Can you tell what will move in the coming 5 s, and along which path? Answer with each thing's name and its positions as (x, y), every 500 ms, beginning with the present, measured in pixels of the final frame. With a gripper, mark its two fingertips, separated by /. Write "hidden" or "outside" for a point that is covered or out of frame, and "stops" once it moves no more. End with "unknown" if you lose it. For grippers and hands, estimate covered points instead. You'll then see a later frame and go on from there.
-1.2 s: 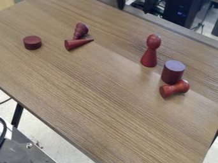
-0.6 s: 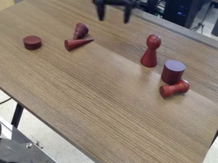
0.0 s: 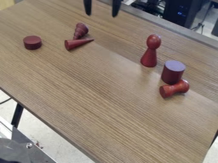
dark red ridged wooden cone: (80, 31) (80, 31) (80, 31) (80, 31) (80, 31) (78, 27) (76, 23) (92, 6) (109, 4) (114, 17) (121, 31)
black robot gripper: (89, 15)/(114, 17) (79, 19)/(104, 20) (74, 31)/(98, 30) (72, 34)/(96, 33) (69, 34)/(92, 33) (69, 30)/(88, 30) (69, 26)/(84, 26) (85, 6)/(98, 7) (102, 5)/(115, 6) (106, 19)/(119, 20) (112, 33)/(125, 34)

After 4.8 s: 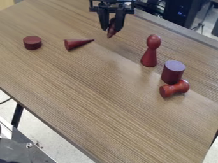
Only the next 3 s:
dark red ridged wooden cone: (113, 28) (132, 35) (138, 44) (132, 43) (128, 45) (125, 48) (123, 50)
black robot gripper: (105, 30)/(118, 31) (124, 37)/(136, 39) (129, 46)/(141, 49) (124, 46)/(136, 49) (118, 46)/(134, 50) (113, 47)/(133, 51) (110, 48)/(133, 52)

